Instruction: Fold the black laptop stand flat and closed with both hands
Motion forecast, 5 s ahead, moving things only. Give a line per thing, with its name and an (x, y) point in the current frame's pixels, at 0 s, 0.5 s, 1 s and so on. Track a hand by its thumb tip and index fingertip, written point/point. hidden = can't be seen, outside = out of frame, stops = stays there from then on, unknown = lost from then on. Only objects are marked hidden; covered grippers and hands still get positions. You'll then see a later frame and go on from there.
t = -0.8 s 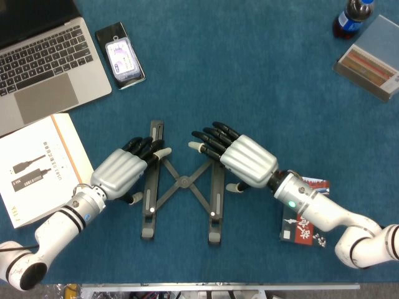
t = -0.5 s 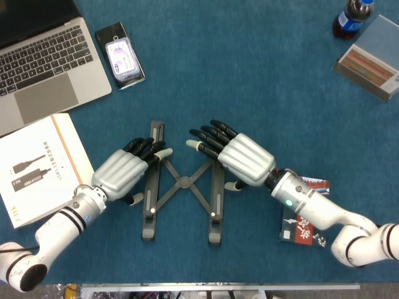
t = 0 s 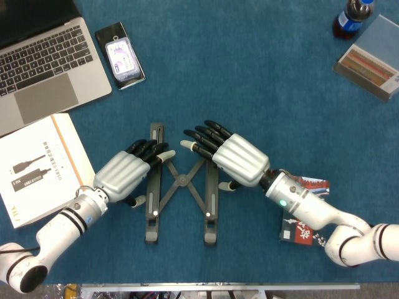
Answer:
left robot hand: (145, 198)/(175, 153) (148, 200)/(178, 154) (149, 202)/(178, 155) (147, 200)/(175, 152) (130, 177)/(154, 125) (93, 156)/(103, 100) (72, 150)/(73, 90) (63, 148)/(60, 86) (61, 147)/(55, 86) (59, 147)/(52, 85) (60, 146)/(52, 85)
right robot hand: (219, 186)/(181, 143) (212, 184)/(174, 141) (213, 182)/(175, 138) (215, 180)/(177, 135) (226, 174)/(183, 128) (231, 182)/(181, 142) (230, 188)/(172, 162) (221, 192)/(159, 180) (216, 194)/(154, 188) (212, 193)/(151, 189) (209, 192)/(148, 188)

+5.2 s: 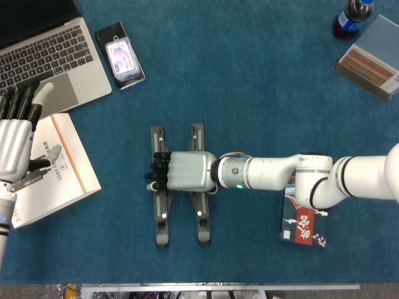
black folding laptop stand: (180, 184) (180, 184) (180, 184) (182, 185) (185, 185) (188, 185) (191, 185) (196, 186) (206, 187) (206, 183) (206, 181)
left robot hand: (60, 146)/(52, 85) (61, 147)/(53, 85) (62, 148)/(54, 86) (64, 149)/(56, 86) (64, 149)/(57, 87) (66, 149)/(59, 87) (68, 149)/(60, 88) (69, 149)/(61, 87) (70, 147)/(63, 85) (72, 145)/(66, 83) (61, 143)/(57, 81)
right robot hand: (209, 192)/(147, 187) (208, 193)/(147, 187) (209, 194)/(148, 188) (209, 195)/(148, 187) (209, 195)/(150, 185) (210, 194)/(156, 185) (208, 194)/(161, 184) (207, 193)/(163, 184) (210, 183)/(167, 170) (220, 159)/(172, 137) (265, 122)/(225, 80)

